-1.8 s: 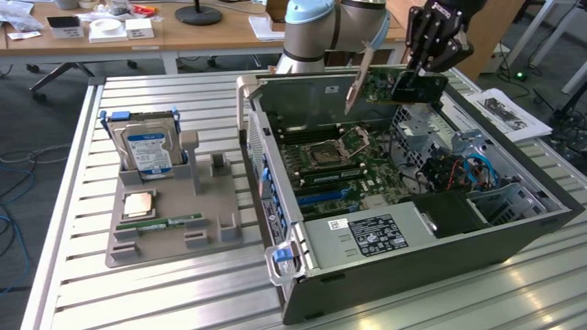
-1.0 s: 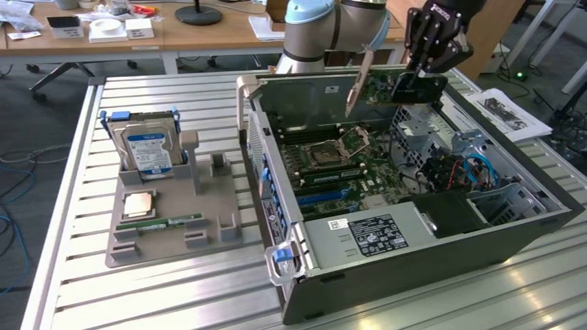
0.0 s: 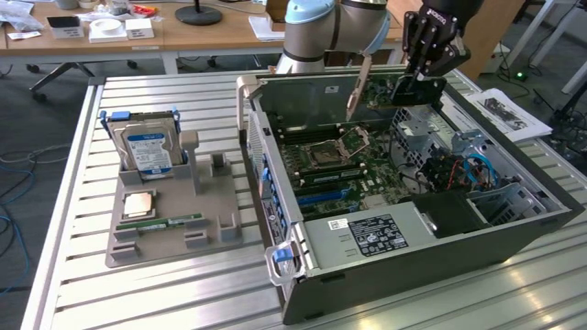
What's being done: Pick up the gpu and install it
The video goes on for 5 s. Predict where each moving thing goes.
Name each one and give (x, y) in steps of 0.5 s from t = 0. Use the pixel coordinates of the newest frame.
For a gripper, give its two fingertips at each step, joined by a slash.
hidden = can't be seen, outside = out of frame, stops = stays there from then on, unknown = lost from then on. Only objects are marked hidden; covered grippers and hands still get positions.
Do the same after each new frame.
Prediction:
green graphics card with black heatsink: (398, 90) (397, 91) (396, 91) (391, 92) (386, 93) (382, 93) (379, 93) stops
gripper: (406, 84)/(411, 90) (406, 84)/(411, 90) (404, 84)/(409, 90) (399, 85)/(404, 91) (393, 86)/(398, 92) (388, 86)/(392, 93) (386, 87)/(391, 93) stops

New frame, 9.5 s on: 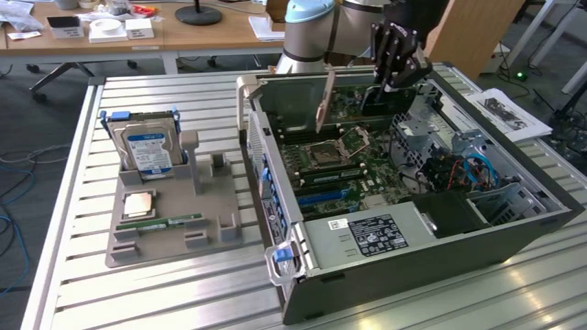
green graphics card with black heatsink: (370, 101) (368, 101) (367, 102) (365, 103) (364, 105) (362, 109) (361, 112) (359, 116) (357, 120) stops
gripper: (376, 94)/(380, 101) (375, 95)/(379, 101) (373, 95)/(378, 101) (372, 96)/(376, 102) (371, 98)/(375, 105) (369, 102)/(373, 109) (367, 107)/(371, 113) (365, 111)/(369, 117) (364, 114)/(368, 120) stops

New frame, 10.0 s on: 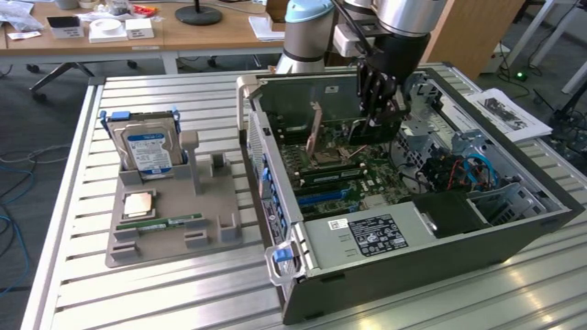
gripper: (363, 126)/(367, 132) (362, 127)/(366, 134) (361, 129)/(365, 135) (360, 132)/(364, 138) (360, 132)/(364, 138) (360, 133)/(364, 139) (361, 134)/(365, 141) stops

